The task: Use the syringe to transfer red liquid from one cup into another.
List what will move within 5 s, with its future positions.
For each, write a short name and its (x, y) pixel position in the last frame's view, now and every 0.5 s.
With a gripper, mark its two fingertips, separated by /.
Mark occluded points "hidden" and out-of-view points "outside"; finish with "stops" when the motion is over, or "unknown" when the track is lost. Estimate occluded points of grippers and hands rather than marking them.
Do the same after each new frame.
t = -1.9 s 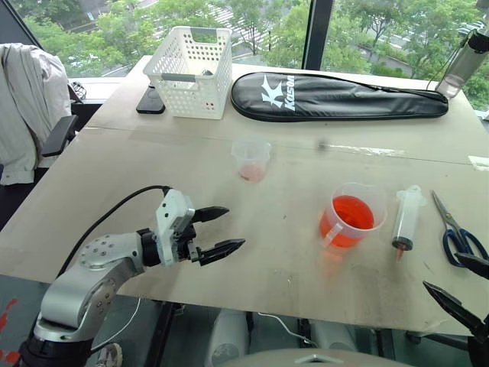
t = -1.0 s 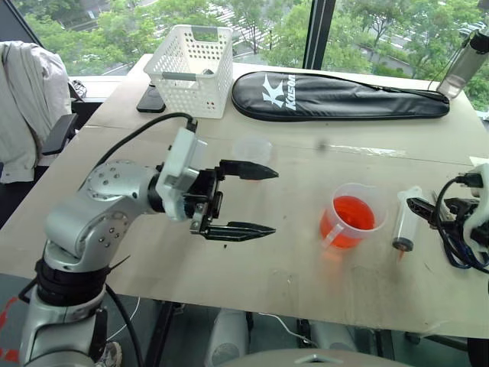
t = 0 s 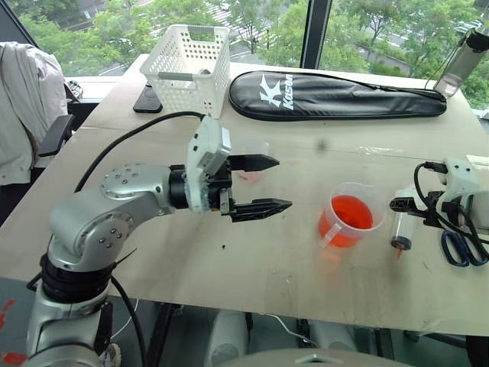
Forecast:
clear plastic syringe: (407, 219) (413, 224) (418, 229) (418, 232) (415, 156) (395, 139) (367, 168) (358, 170) (359, 169) (361, 168) (364, 168)
left gripper: (280, 163)/(293, 203) (284, 159)/(297, 202) (289, 155)/(301, 200) (294, 156)/(305, 201) (291, 153)/(303, 197) (287, 146)/(301, 185) (314, 105)/(332, 144) (346, 92)/(366, 130) (350, 102)/(364, 143) (360, 109)/(370, 138) (370, 117)/(375, 133)
right gripper: (390, 205)/(413, 209) (397, 218)/(416, 216) (403, 231)/(420, 222) (402, 232)/(418, 224) (397, 155)/(410, 154) (370, 141)/(395, 135) (344, 171)/(371, 164) (338, 171)/(367, 165) (338, 168)/(367, 162) (341, 168)/(370, 162) (344, 169)/(372, 163)

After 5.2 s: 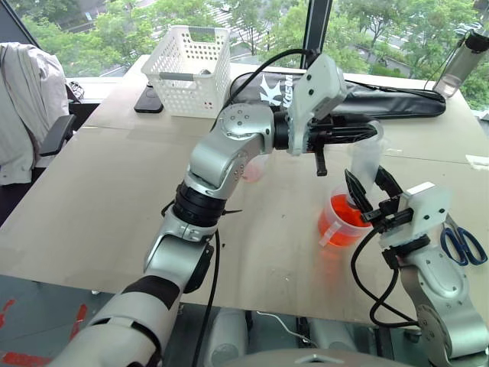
clear plastic syringe: (364, 167) (365, 170) (365, 169) (365, 167) (364, 164) (383, 157) (398, 142) (358, 89) (280, 63) (253, 85) (249, 86)
left gripper: (374, 120)/(377, 131) (375, 121)/(379, 133) (375, 117)/(380, 128) (375, 115)/(381, 126) (368, 96)/(380, 119) (325, 70)/(346, 87) (284, 44)/(313, 55) (231, 37)/(263, 39) (179, 43)/(215, 40) (181, 35)/(218, 35) (191, 31)/(228, 36)
right gripper: (345, 169)/(374, 163) (345, 174)/(374, 168) (345, 174)/(374, 168) (344, 174)/(373, 167) (342, 171)/(371, 166) (357, 163)/(386, 158) (370, 149)/(399, 144) (331, 93)/(366, 90) (262, 64)/(294, 61) (241, 93)/(265, 85) (237, 94)/(260, 84)

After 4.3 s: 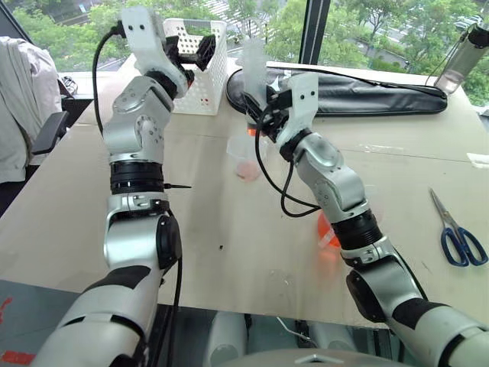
clear plastic syringe: (254, 85) (251, 85) (247, 86) (245, 87) (245, 87) (243, 87) (240, 91) (238, 96) (239, 88) (239, 82) (235, 83)
left gripper: (176, 37)/(214, 35) (187, 33)/(224, 36) (197, 29)/(235, 36) (206, 27)/(238, 35) (227, 26)/(236, 30) (226, 27)/(234, 32) (223, 36)/(231, 40) (220, 45)/(228, 50) (193, 62)/(213, 70) (190, 76)/(213, 88) (206, 71)/(227, 84)
right gripper: (242, 93)/(267, 85) (238, 93)/(262, 84) (235, 94)/(258, 84) (233, 95)/(255, 83) (233, 95)/(256, 84) (230, 95)/(254, 83) (226, 98)/(249, 87) (223, 102)/(246, 91) (223, 91)/(248, 80) (222, 82)/(248, 72) (221, 86)/(245, 74)

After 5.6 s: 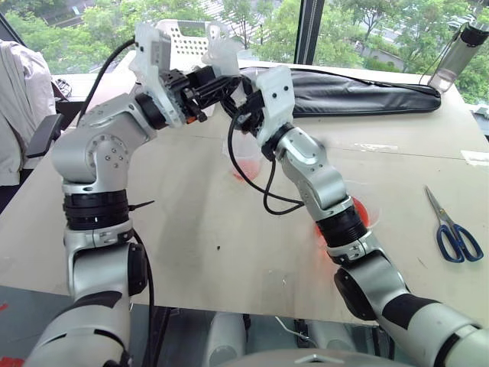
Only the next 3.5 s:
clear plastic syringe: (232, 83) (209, 85) (186, 87) (154, 98) (168, 197) (185, 185) (180, 183) (180, 183)
left gripper: (222, 66)/(241, 79) (198, 68)/(214, 76) (174, 70)/(187, 73) (144, 83)/(154, 83) (171, 181)/(178, 183) (194, 172)/(200, 174) (189, 147)/(196, 151) (223, 173)/(245, 189)
right gripper: (219, 89)/(242, 75) (230, 97)/(256, 77) (241, 105)/(271, 78) (262, 131)/(295, 97) (310, 220)/(322, 167) (324, 253)/(341, 199) (329, 266)/(348, 218) (374, 284)/(393, 242)

